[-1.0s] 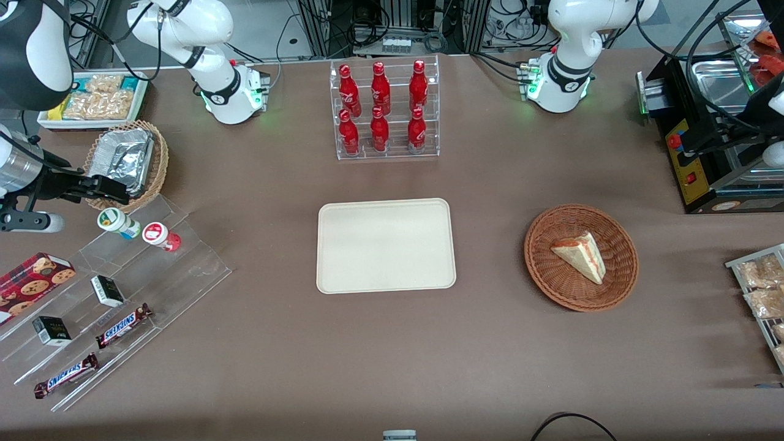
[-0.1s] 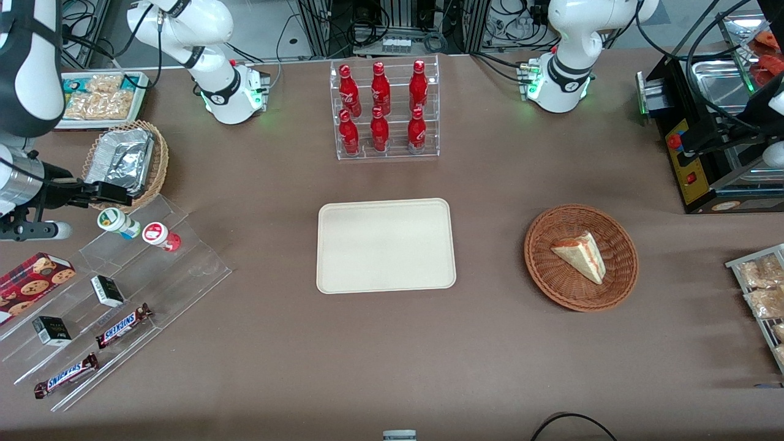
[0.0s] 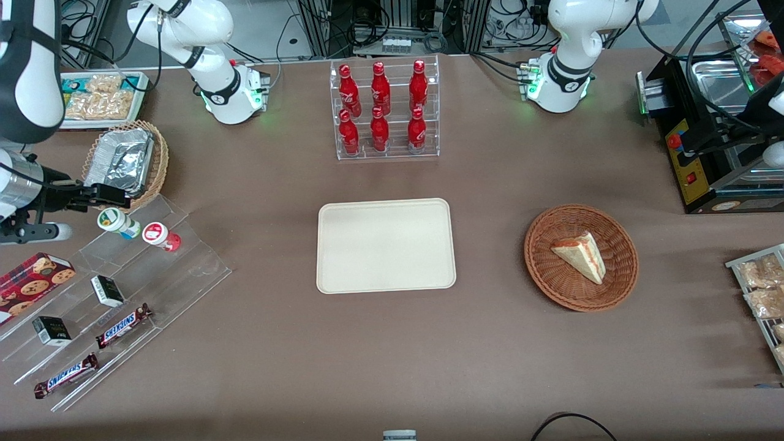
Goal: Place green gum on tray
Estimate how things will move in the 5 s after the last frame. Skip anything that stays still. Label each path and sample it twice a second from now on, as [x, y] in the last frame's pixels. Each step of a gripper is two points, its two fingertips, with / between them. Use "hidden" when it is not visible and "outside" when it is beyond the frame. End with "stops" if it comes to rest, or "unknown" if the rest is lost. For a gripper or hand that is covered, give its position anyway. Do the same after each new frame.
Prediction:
green-lidded white gum bottle: [119, 223] [119, 223] [119, 223] [119, 223] [119, 223] [108, 221] hidden hidden hidden [382, 230] [382, 232]
gripper: [89, 207]/[129, 204] [93, 231]/[130, 214] [89, 234]/[124, 214] [93, 232]/[127, 212] [104, 231]/[125, 219] [93, 227]/[116, 213] [177, 216]/[200, 204] [292, 211]/[316, 205] [358, 221]/[379, 219] [372, 231]/[392, 230] [370, 233]/[396, 232]

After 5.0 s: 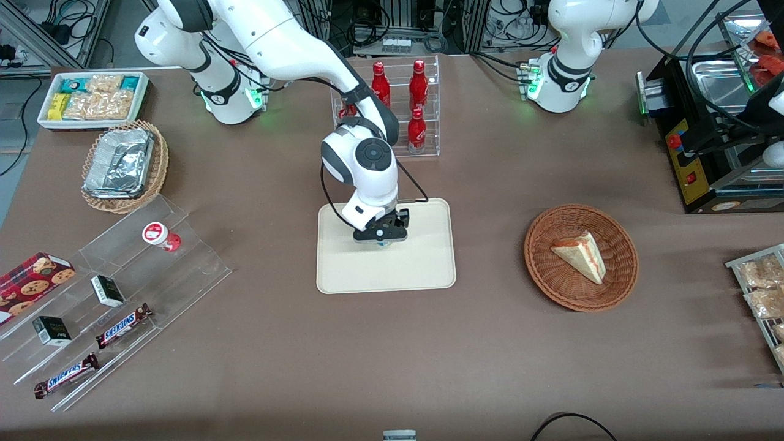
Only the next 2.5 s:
gripper: [370, 233]/[396, 232] [359, 234]/[393, 233] [288, 210]/[326, 205] [198, 186]/[237, 181] [130, 176]/[169, 172] [93, 177]/[135, 177]

